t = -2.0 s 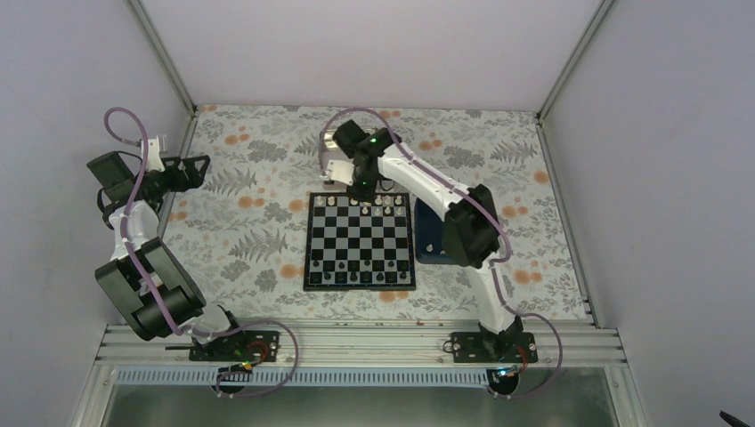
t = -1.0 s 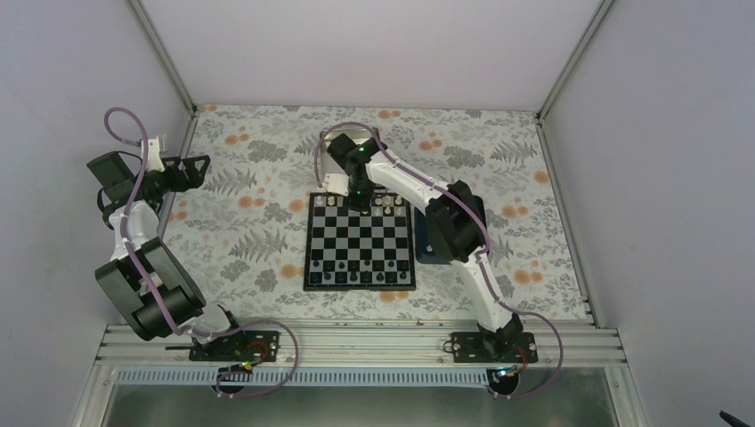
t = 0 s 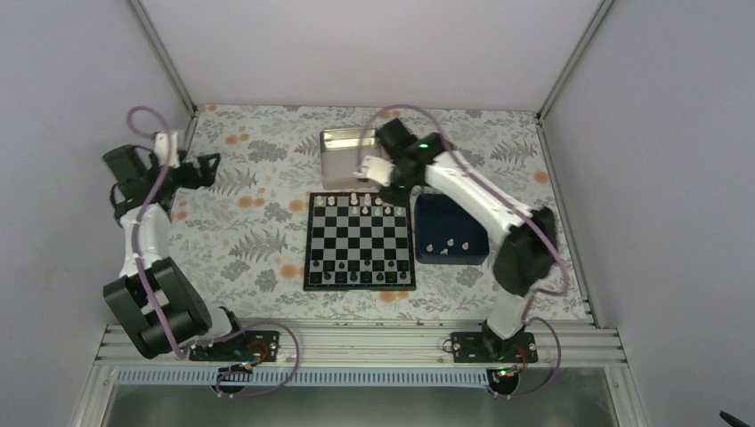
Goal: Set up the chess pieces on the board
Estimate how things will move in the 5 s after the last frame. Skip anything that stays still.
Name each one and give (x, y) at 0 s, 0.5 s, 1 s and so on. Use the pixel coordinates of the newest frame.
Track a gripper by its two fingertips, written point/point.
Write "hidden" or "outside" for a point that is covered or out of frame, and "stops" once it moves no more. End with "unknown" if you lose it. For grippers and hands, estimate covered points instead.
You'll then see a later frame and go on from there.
dark blue tray: (451, 229) (451, 229) (451, 229) (451, 227) (454, 219) (462, 217) (483, 220) (488, 225) (483, 232) (475, 239) (474, 244)
white pawn: (465, 245) hidden hidden hidden (474, 224) (481, 216) hidden hidden hidden hidden hidden
white pawn: (449, 242) hidden hidden hidden (461, 228) (472, 223) hidden hidden hidden hidden hidden
white pawn: (429, 248) (429, 248) (429, 248) (431, 247) (443, 242) (468, 242) (498, 235) (502, 224) (493, 217) hidden hidden
white pawn: (444, 251) (444, 251) (444, 251) (446, 250) (457, 241) (480, 234) (499, 222) hidden hidden hidden hidden
robot's left gripper: (187, 151)/(221, 156) (324, 77)/(352, 108) (416, 142)/(425, 158) (423, 173)/(423, 173) (426, 189)/(426, 189) (432, 200)/(432, 200) (451, 234)/(451, 235) (465, 257)/(465, 257) (470, 263)/(470, 263) (476, 275)/(476, 275) (475, 280)/(475, 281)
robot's right gripper: (387, 201)/(392, 187) (455, 251)/(455, 250) (466, 274)/(467, 274) (472, 268)/(473, 268) (482, 248)/(483, 247) (500, 231)/(501, 230) (514, 205)/(515, 204) (504, 193)/(506, 192) (482, 189)/(483, 188) (464, 192)/(465, 191) (452, 200)/(453, 199)

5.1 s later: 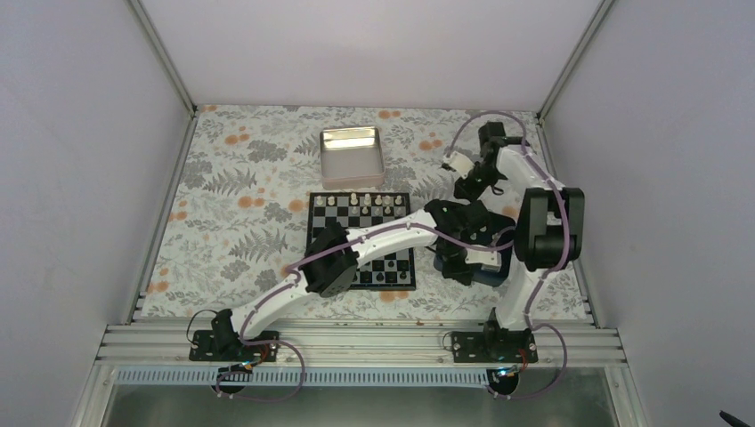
dark blue tray: (474, 245) (475, 245) (472, 244) (467, 243) (461, 242) stops
white pawn: hidden (459, 229) (456, 229) (451, 229) (443, 229) (441, 229) hidden hidden hidden hidden hidden
white pawn: hidden (473, 236) (470, 235) (465, 234) (458, 234) stops
white pawn: hidden (494, 236) (492, 235) (486, 233) (478, 231) stops
white pawn: hidden (483, 226) (480, 226) (474, 225) (465, 222) hidden (462, 222) stops
robot's left gripper: (468, 285)/(468, 285) (452, 248)/(452, 249) (323, 132)/(324, 132) (264, 140)/(264, 141) (241, 139)/(262, 149) (236, 142)/(270, 155) stops
robot's right gripper: (457, 196)/(458, 194) (520, 196)/(523, 194) (530, 236)/(531, 236) (501, 233)/(503, 232) (496, 220)/(502, 217) (451, 226)/(465, 212) (432, 235)/(443, 222) (436, 229)/(441, 223) (437, 229)/(442, 224) (441, 228)/(442, 227) (411, 195)/(412, 193)

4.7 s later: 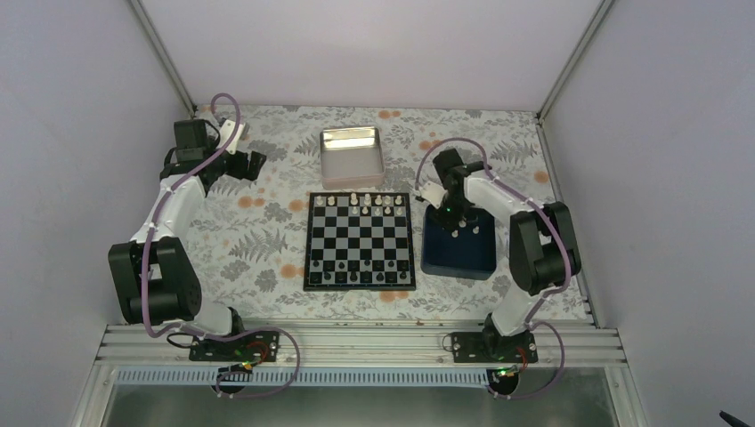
robot's right gripper: (441, 224)/(442, 223) (384, 189)/(385, 186) (346, 204)/(347, 201) (338, 206)/(339, 204) (338, 211)/(339, 209) (340, 212)/(340, 210) (340, 209)/(342, 198) (427, 197)/(438, 181) (450, 229)/(462, 215) (450, 240)/(459, 230) (452, 241)/(459, 235)

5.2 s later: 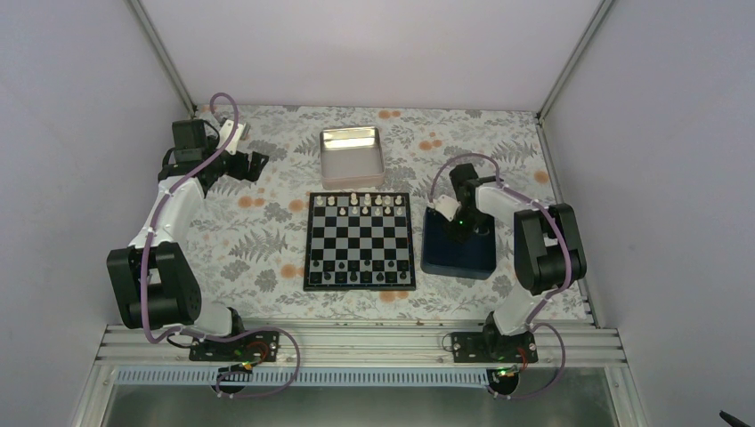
robot's right gripper: (452, 240)/(458, 234) (453, 233)/(455, 231) (430, 208)/(432, 206) (361, 191)/(362, 189) (333, 210)/(333, 208) (330, 209)/(331, 207) (331, 212)/(331, 209) (329, 213)/(330, 205) (361, 180)/(364, 168) (464, 218)/(474, 208) (474, 226)/(485, 217)

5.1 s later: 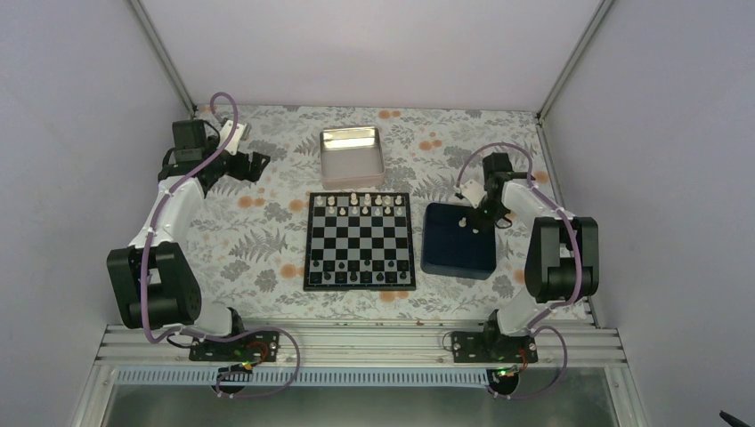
white pawn: (475, 230) hidden hidden hidden hidden hidden hidden hidden hidden hidden (320, 211)
robot's right gripper: (474, 226)/(485, 217) (473, 232)/(482, 224) (478, 232)/(482, 228) (474, 226)/(475, 225) (380, 188)/(381, 186) (327, 210)/(327, 207) (321, 207)/(321, 204) (320, 210)/(321, 206) (321, 211)/(322, 208) (320, 213)/(322, 204) (374, 170)/(383, 151)

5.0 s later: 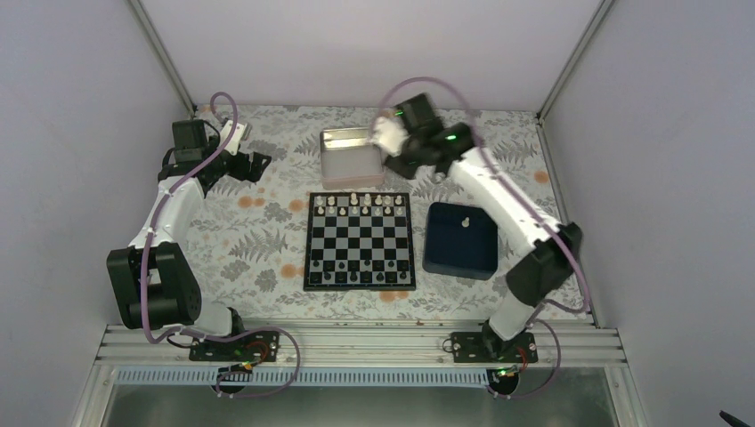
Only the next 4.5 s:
white pawn: (465, 222) (466, 222) (469, 222) (475, 229) (484, 238) hidden hidden hidden (455, 242) (454, 241)
robot's right gripper: (389, 165)/(399, 146) (459, 216)/(473, 204) (466, 219)/(480, 209) (470, 210)/(483, 200) (472, 230)/(483, 221) (479, 242)/(490, 234) (477, 246)/(488, 235) (465, 247)/(475, 239) (447, 239)/(458, 228) (457, 245)/(466, 231)

